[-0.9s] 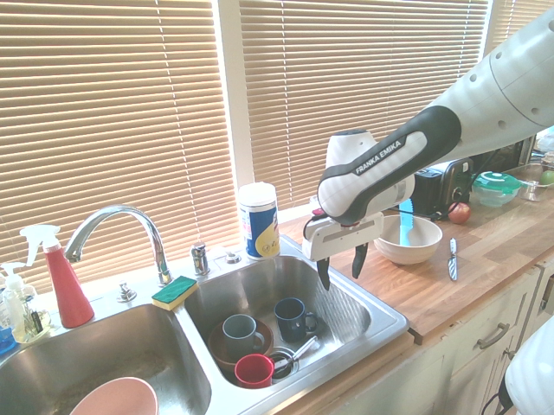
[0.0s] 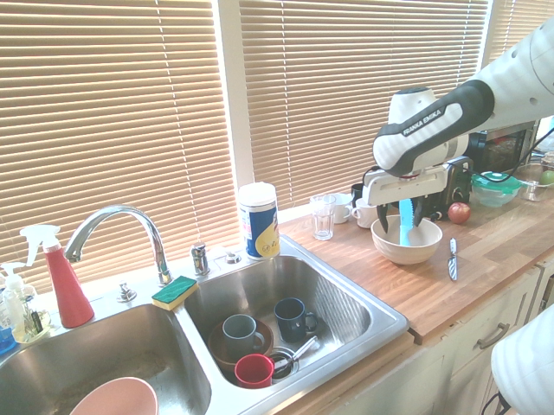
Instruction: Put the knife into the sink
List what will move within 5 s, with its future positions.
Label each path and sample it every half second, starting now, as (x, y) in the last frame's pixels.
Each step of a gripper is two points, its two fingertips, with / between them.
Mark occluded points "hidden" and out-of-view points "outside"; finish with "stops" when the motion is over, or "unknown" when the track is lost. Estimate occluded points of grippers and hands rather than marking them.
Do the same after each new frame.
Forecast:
light blue knife: (406, 224) (406, 224) (406, 224) (406, 224) (406, 224) (403, 224) (402, 228) (407, 217) (403, 201) (350, 211) (321, 245)
robot gripper: (386, 233)/(416, 227) (390, 233)/(420, 230) (394, 234)/(423, 233) (387, 235)/(416, 235) (389, 233)/(415, 233) (394, 235)/(410, 235) (398, 238)/(405, 237) (402, 227)/(408, 226) (398, 210)/(404, 209) (339, 223)/(345, 221) (307, 257)/(313, 254)

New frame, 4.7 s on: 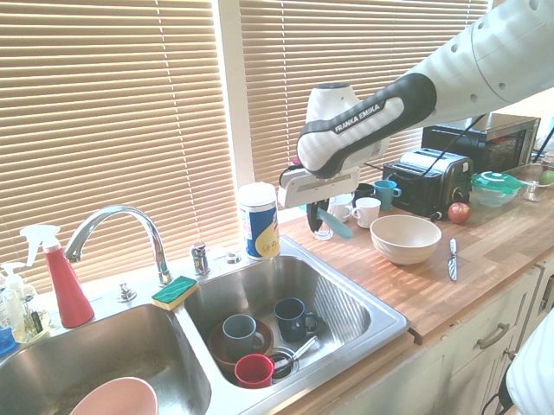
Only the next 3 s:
light blue knife: (327, 219) (318, 258) (308, 297) (299, 333) (294, 338) (289, 342) (286, 346)
robot gripper: (313, 232)/(319, 229) (305, 269)/(310, 267) (296, 307)/(301, 304) (287, 343)/(294, 339) (280, 348)/(295, 339) (273, 353)/(297, 340) (268, 356)/(299, 340)

